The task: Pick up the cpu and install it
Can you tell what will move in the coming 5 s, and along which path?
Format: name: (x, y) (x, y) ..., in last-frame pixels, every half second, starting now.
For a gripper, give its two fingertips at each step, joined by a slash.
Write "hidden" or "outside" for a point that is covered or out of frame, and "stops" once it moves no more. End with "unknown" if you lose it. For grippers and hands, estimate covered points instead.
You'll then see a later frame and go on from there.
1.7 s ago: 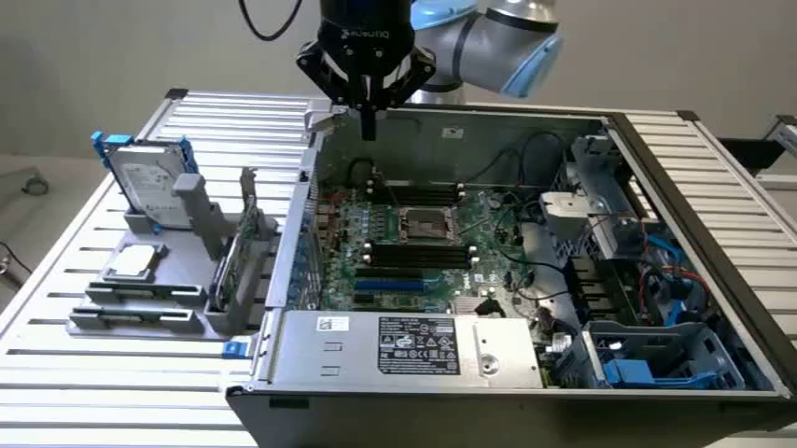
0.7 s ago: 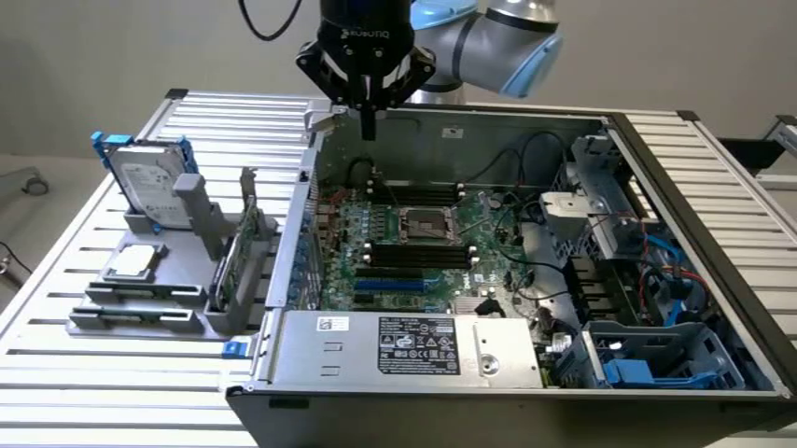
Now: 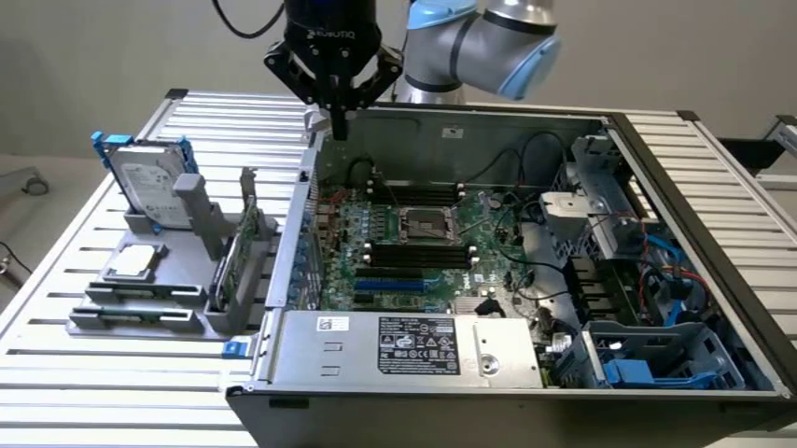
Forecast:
gripper: (341, 139)/(340, 139) (319, 139)/(318, 139) (297, 139)/(297, 139) (277, 139)/(276, 139) (257, 140)/(257, 140) (239, 141)/(238, 141) (220, 142)/(220, 142) (202, 143)/(202, 143) (185, 144)/(185, 144) (168, 145)/(167, 145) (150, 148)/(150, 148)

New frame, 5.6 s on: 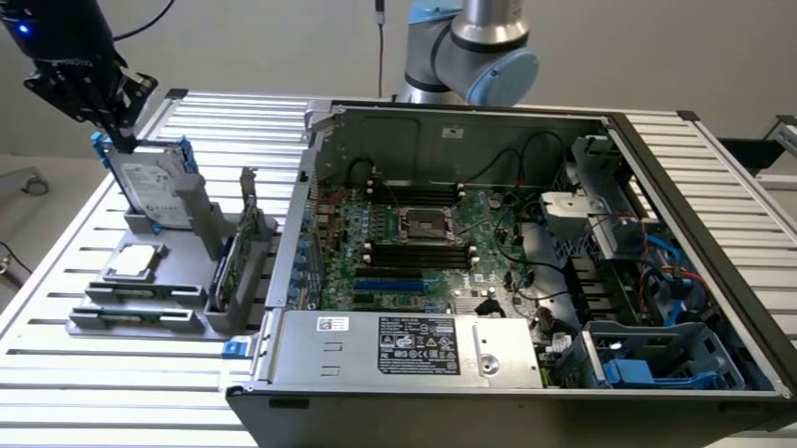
gripper: (131, 153)/(130, 153) (120, 158)/(120, 158) (112, 165)/(112, 165) (109, 166)/(108, 165) (109, 166)/(108, 165) (109, 166)/(108, 165) (117, 166)/(100, 165) (124, 168)/(92, 165) (128, 174)/(91, 171) (127, 179)/(90, 176) (126, 185)/(90, 182)

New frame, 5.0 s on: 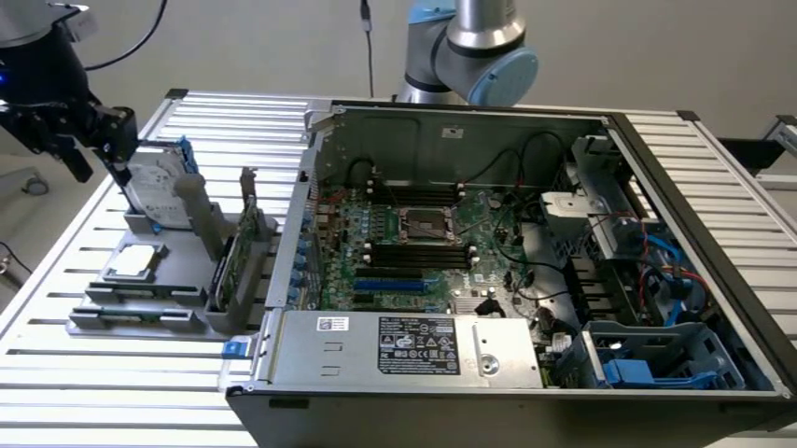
gripper: (126, 185)/(90, 182) (127, 190)/(92, 187) (130, 195)/(95, 192) (132, 202)/(98, 199) (133, 212)/(98, 209) (132, 224)/(97, 221) (134, 234)/(99, 231) (141, 239)/(106, 236) (144, 244)/(110, 241) (148, 248)/(111, 245) (151, 252)/(113, 249)

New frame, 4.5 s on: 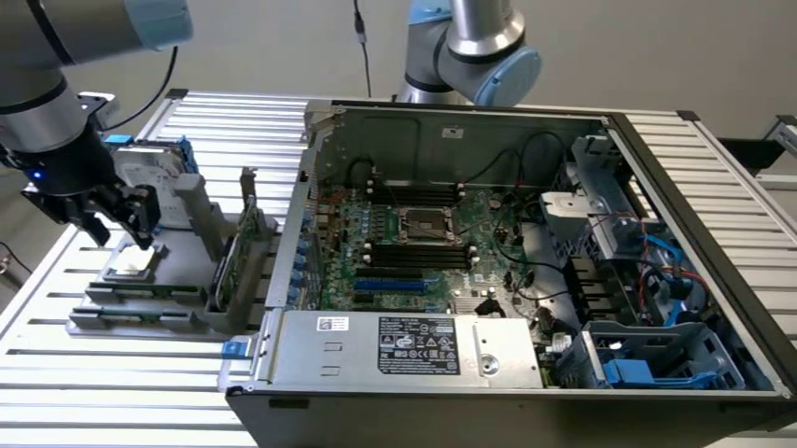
gripper: (148, 248)/(111, 245) (151, 252)/(113, 249) (154, 256)/(116, 253) (154, 259)/(117, 256) stops

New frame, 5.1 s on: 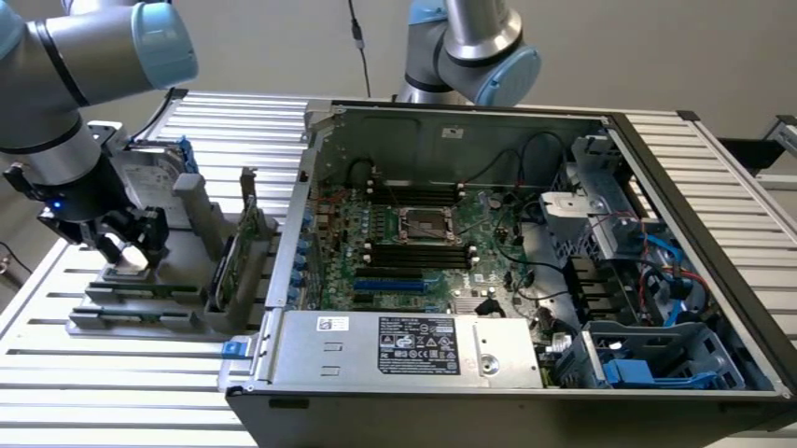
silver square CPU: (132, 260) (132, 260) (132, 260) (132, 260) (132, 260) (132, 259) (130, 256) (125, 248) (119, 236) (112, 223) (117, 210)
gripper: (157, 263)/(119, 261) (157, 263)/(119, 261) (157, 263)/(119, 261) (156, 263)/(118, 261) (156, 263)/(118, 261) (154, 264)/(121, 262) (153, 262)/(120, 260) (147, 253)/(113, 252) (141, 242)/(106, 240) (135, 229)/(99, 227) (134, 216)/(97, 214)

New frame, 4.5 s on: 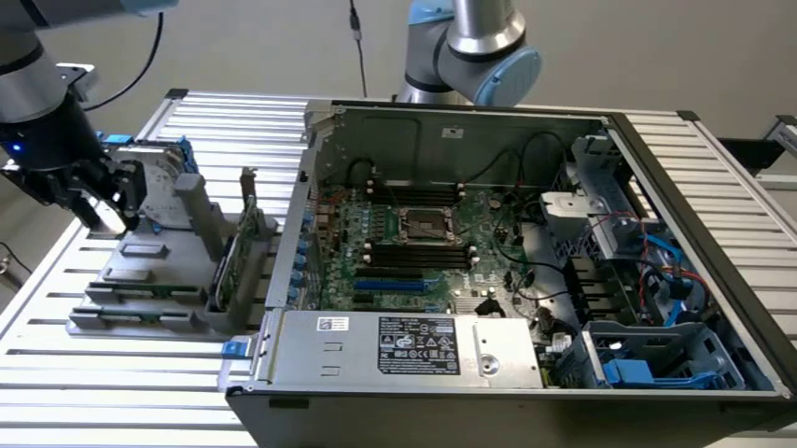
silver square CPU: (112, 223) (117, 210) (123, 197) (129, 184) (142, 172) (157, 162) (176, 156) (196, 152) (218, 150) (239, 149) (262, 148)
gripper: (135, 229)/(99, 227) (134, 216)/(97, 214) (144, 203)/(105, 201) (155, 189)/(116, 187) (169, 176)/(128, 174) (185, 166)/(144, 164) (203, 158)/(161, 156) (223, 156)/(181, 153) (244, 155)/(202, 152) (265, 154)/(223, 151) (286, 153)/(244, 150)

